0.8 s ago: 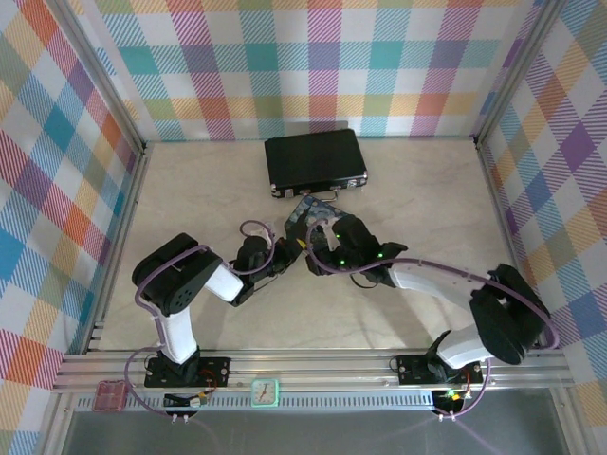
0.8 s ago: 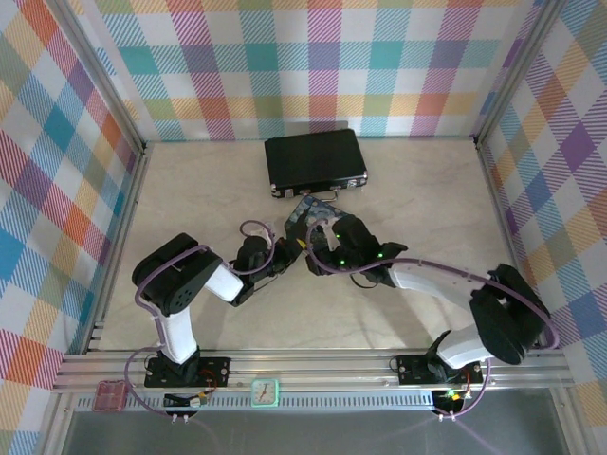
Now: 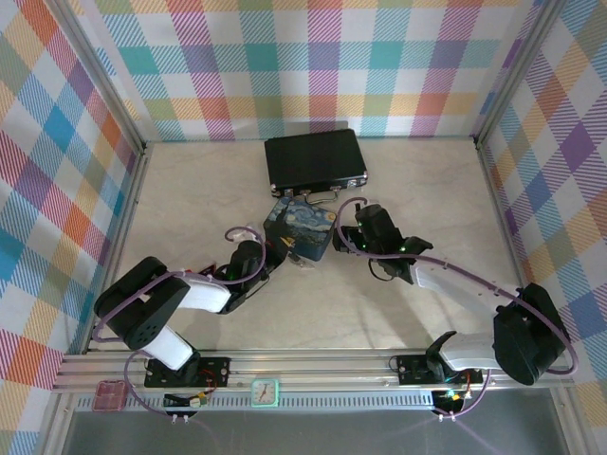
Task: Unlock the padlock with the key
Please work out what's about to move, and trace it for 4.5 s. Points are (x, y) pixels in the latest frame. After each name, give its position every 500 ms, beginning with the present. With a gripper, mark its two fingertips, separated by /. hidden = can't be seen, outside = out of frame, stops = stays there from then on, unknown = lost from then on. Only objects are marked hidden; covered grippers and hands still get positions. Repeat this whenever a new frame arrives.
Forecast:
blue Starry Night tin box: (301, 228) (300, 230) (297, 228) (303, 229) (321, 229) (327, 229) stops
small dark padlock: (294, 257) (295, 262) (293, 261) (282, 257) (267, 246) (256, 233) stops
small keys on a ring: (303, 264) (306, 268) (304, 266) (299, 263) (278, 253) (263, 245) (256, 249) stops
robot's left gripper: (286, 242)/(286, 242) (288, 247)/(288, 247) (282, 246)/(282, 246) (270, 246)/(270, 246) (256, 235)/(256, 234) (249, 212)/(249, 212) (247, 224)/(251, 222) (224, 227)/(251, 214) (180, 228)/(213, 220) (180, 230)/(213, 225)
robot's right gripper: (338, 235)/(361, 235) (310, 230)/(333, 234) (312, 229)/(329, 240) (318, 229)/(334, 242) (338, 230)/(359, 241) (366, 223)/(396, 224) (404, 231)/(433, 233) (402, 215)/(432, 216) stops

